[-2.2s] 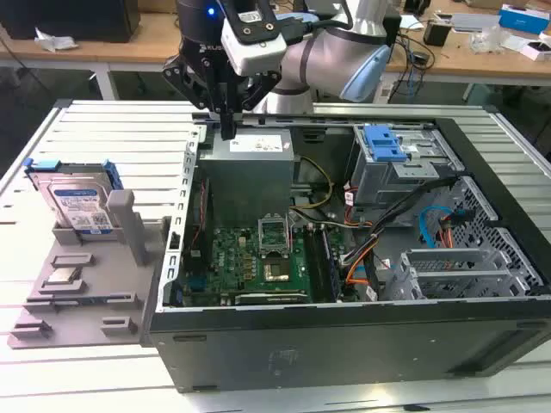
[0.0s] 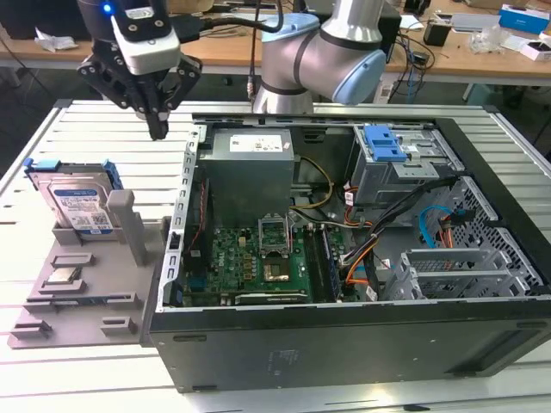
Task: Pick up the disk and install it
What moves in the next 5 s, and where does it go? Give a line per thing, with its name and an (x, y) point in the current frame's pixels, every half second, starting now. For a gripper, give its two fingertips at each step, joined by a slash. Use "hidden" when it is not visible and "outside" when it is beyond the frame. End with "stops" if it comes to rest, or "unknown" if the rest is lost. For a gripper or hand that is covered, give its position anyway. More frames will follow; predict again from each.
gripper: (165, 136)/(165, 136) (153, 136)/(152, 136) (144, 136)/(144, 136) (133, 136)/(132, 136) (121, 136)/(121, 136) (111, 136)/(111, 136) (100, 136)/(99, 136) (84, 136)/(84, 136) (65, 137)/(65, 137) (45, 137)/(45, 137) (30, 137)/(30, 137)

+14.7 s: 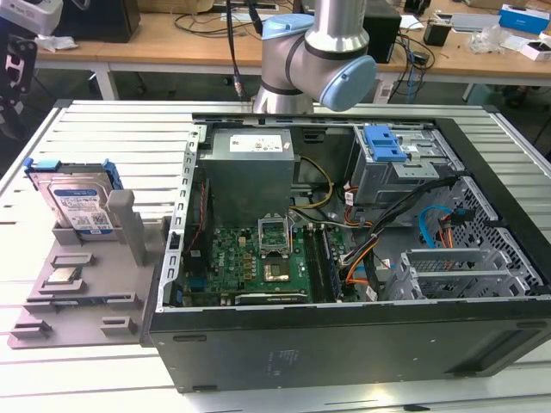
gripper: (18, 137)/(18, 137) (18, 137)/(18, 137) (17, 137)/(17, 137) (17, 137)/(17, 137) (17, 137)/(16, 138) (16, 138)/(16, 138) (17, 136)/(15, 139) (23, 130)/(8, 145) (26, 125)/(4, 148) (31, 121)/(10, 143) (35, 119)/(14, 141)

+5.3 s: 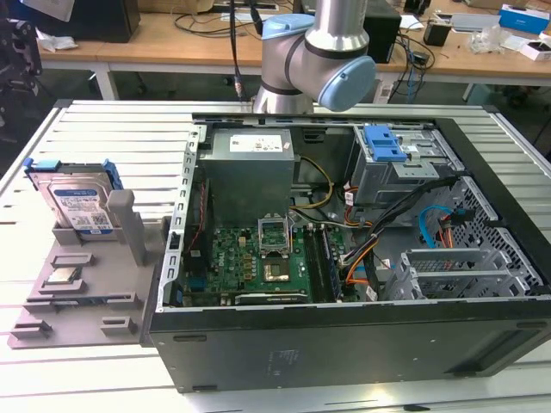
gripper: (35, 119)/(14, 141) (35, 120)/(15, 142) (37, 123)/(17, 145) (38, 126)/(19, 148) (39, 129)/(20, 151) (41, 131)/(22, 153) (42, 134)/(23, 156) (43, 136)/(24, 158) (44, 137)/(25, 159) (45, 139)/(26, 161) (46, 142)/(28, 164)

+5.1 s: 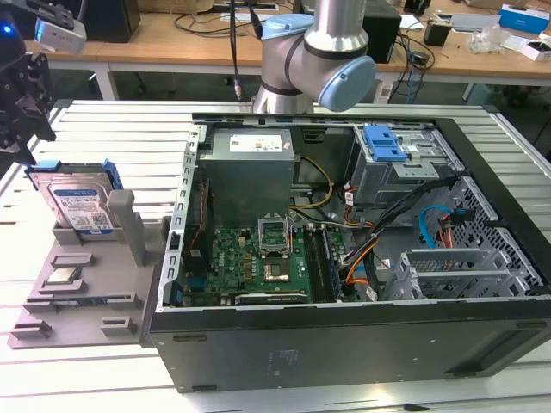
gripper: (46, 142)/(28, 164) (48, 146)/(30, 168) (50, 150)/(33, 172) (55, 156)/(40, 179) (58, 161)/(45, 183) (61, 165)/(50, 188) (65, 170)/(56, 192) (68, 174)/(60, 196) (71, 178)/(63, 200) (75, 179)/(67, 201) (77, 180)/(69, 201)

